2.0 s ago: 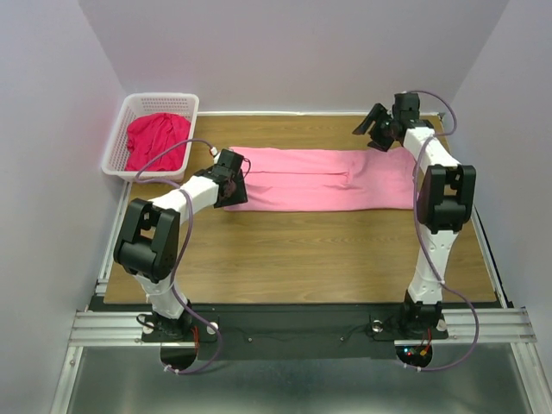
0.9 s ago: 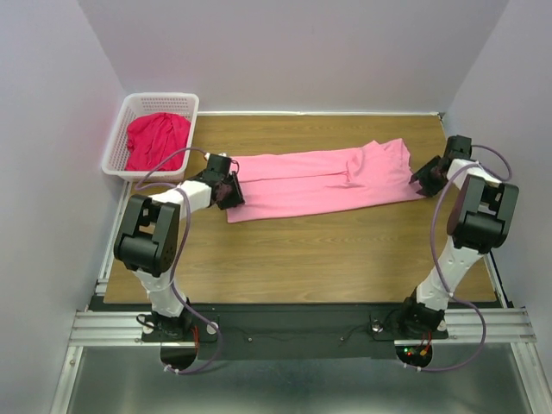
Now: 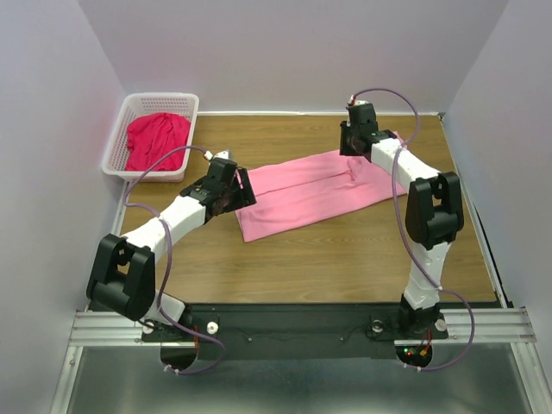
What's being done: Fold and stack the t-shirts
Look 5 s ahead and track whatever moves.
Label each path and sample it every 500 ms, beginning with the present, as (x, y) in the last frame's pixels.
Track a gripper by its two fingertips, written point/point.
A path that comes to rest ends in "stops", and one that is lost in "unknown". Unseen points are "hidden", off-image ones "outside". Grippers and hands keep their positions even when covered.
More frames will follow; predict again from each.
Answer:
pink t-shirt: (328, 186) (328, 186) (328, 186) (328, 186) (328, 186) (327, 188) (327, 190) (332, 193) stops
robot's left gripper: (234, 205)/(255, 199) (234, 207)/(255, 201) (235, 209)/(256, 203) (236, 211)/(256, 205) (237, 186)/(257, 183) (244, 181)/(254, 181) (245, 209)/(252, 207) (285, 244)/(298, 242) (269, 227)/(281, 227) (264, 244)/(273, 245) (266, 253)/(275, 254)
robot's right gripper: (344, 149)/(350, 149) (349, 159)/(353, 159) (350, 159)/(350, 159) (344, 158)/(344, 158) (357, 151)/(373, 153) (395, 172)/(406, 179) (380, 154)/(391, 159) (360, 131)/(375, 139) (356, 171)/(366, 175) (338, 256)/(345, 259) (354, 278)/(360, 282)

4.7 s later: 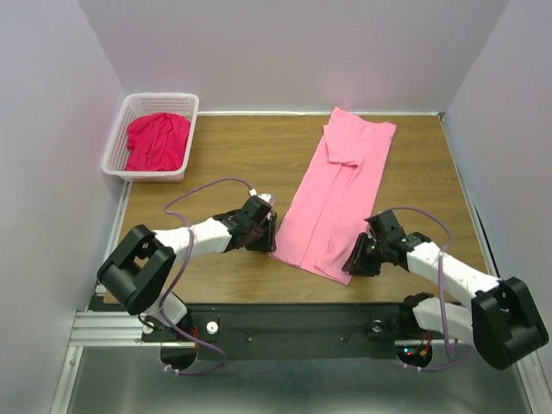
robot's left gripper: (266, 248)/(276, 248) (259, 256)/(274, 256) (256, 244)/(273, 245) (255, 245)/(273, 247) (258, 251)/(275, 253) (266, 255)/(279, 258) (274, 257)/(282, 259) (276, 257)/(280, 258) (278, 258)/(278, 258) (271, 265)/(271, 265) (286, 219)/(286, 219)
robot's right gripper: (344, 270)/(350, 273) (358, 277)/(363, 280) (345, 260)/(347, 260) (350, 276)/(352, 276) (352, 271)/(366, 278) (354, 283)/(368, 292) (352, 283)/(366, 291) (347, 285)/(360, 292) (354, 285)/(354, 285) (360, 285)/(360, 285) (361, 260)/(361, 260)

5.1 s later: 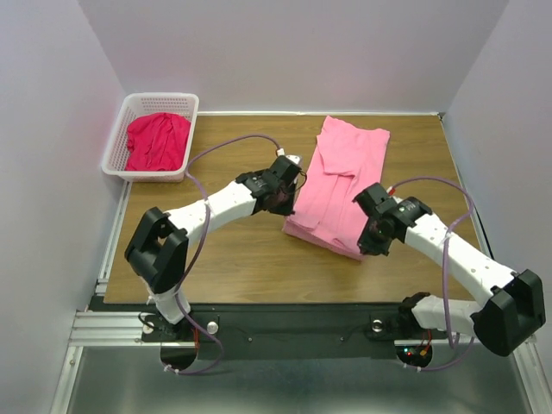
pink t-shirt: (339, 188) (339, 182) (340, 177) stops
robot's left gripper: (289, 212)/(289, 212) (296, 180)/(296, 180) (303, 169)/(303, 169) (304, 167)/(304, 167) (305, 167)/(305, 167) (304, 169)/(304, 169) (304, 168)/(304, 168) (303, 169)/(303, 169) (299, 168)/(306, 169) (281, 168)/(303, 169) (259, 204)/(281, 204)
robot's right gripper: (365, 251)/(365, 251) (371, 214)/(371, 214) (378, 203)/(378, 203) (377, 200)/(377, 200) (378, 198)/(378, 198) (377, 196)/(377, 196) (378, 195)/(378, 195) (377, 195)/(377, 195) (376, 195)/(376, 195) (358, 178)/(383, 181) (354, 193)/(380, 185)

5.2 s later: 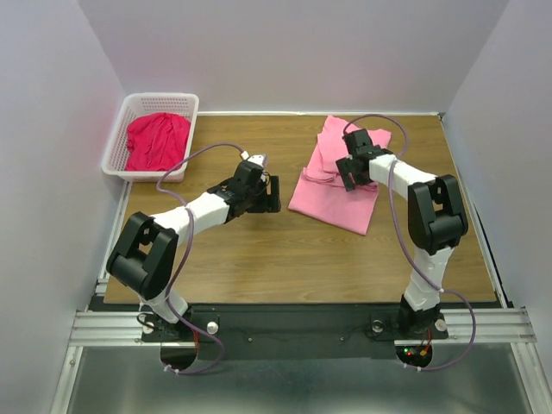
pink t-shirt: (340, 176) (340, 176) (340, 176) (340, 176) (338, 176) (323, 180) stops
robot's left gripper: (258, 206)/(280, 206) (255, 203)/(278, 203) (266, 195)/(283, 195) (297, 200)/(298, 201) (298, 208)/(298, 208) (288, 225)/(288, 225) (290, 173)/(292, 173) (284, 183)/(285, 182) (277, 192)/(280, 192) (283, 226)/(283, 226) (257, 221)/(276, 220)
robot's right gripper: (358, 185)/(382, 176) (348, 163)/(373, 154) (337, 169)/(350, 166) (353, 218)/(353, 218) (359, 228)/(359, 228) (357, 208)/(357, 208) (349, 177)/(349, 177) (353, 185)/(353, 185) (349, 193)/(349, 193) (350, 232)/(350, 232) (362, 214)/(371, 218)

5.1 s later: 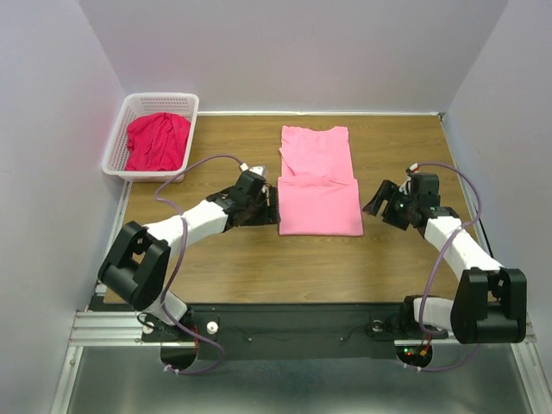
pink t-shirt: (320, 182) (320, 182) (320, 182) (320, 182) (320, 182) (320, 182) (320, 182) (318, 184) (312, 201) (310, 223) (311, 214)
robot's left gripper: (259, 221)/(280, 219) (270, 227)/(285, 228) (275, 230)/(288, 230) (284, 231)/(285, 231) (285, 231)/(285, 231) (285, 231)/(285, 231) (285, 231)/(285, 231) (285, 231)/(285, 231) (279, 251)/(279, 251) (281, 288)/(281, 288) (283, 249)/(283, 249)
robot's right gripper: (363, 209)/(381, 219) (368, 222)/(391, 233) (368, 223)/(392, 234) (349, 228)/(373, 235) (355, 230)/(367, 234) (357, 230)/(366, 233) (358, 231)/(364, 233) (358, 231)/(358, 231) (360, 251)/(360, 251) (370, 263)/(370, 263) (375, 219)/(375, 219)

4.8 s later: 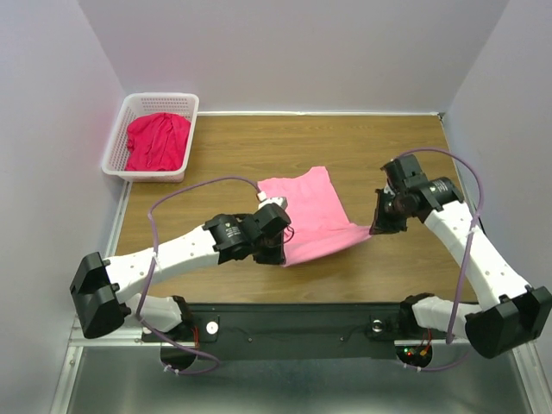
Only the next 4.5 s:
pink t-shirt: (310, 216) (312, 209) (311, 205) (306, 203) (304, 201) (305, 198) stops
robot's left gripper: (283, 261)/(283, 261) (278, 232)/(278, 232) (270, 215)/(271, 215) (263, 200)/(263, 200) (261, 193)/(261, 193) (260, 190)/(265, 189) (246, 170)/(271, 168) (270, 181)/(275, 181) (259, 181)/(275, 180) (268, 200)/(280, 201)
robot's right gripper: (374, 231)/(374, 231) (370, 201)/(370, 201) (357, 178)/(357, 178) (346, 170)/(346, 170) (335, 169)/(335, 169) (338, 164)/(338, 164) (336, 164)/(350, 166) (335, 198)/(339, 199) (336, 188)/(340, 189) (315, 153)/(317, 154)

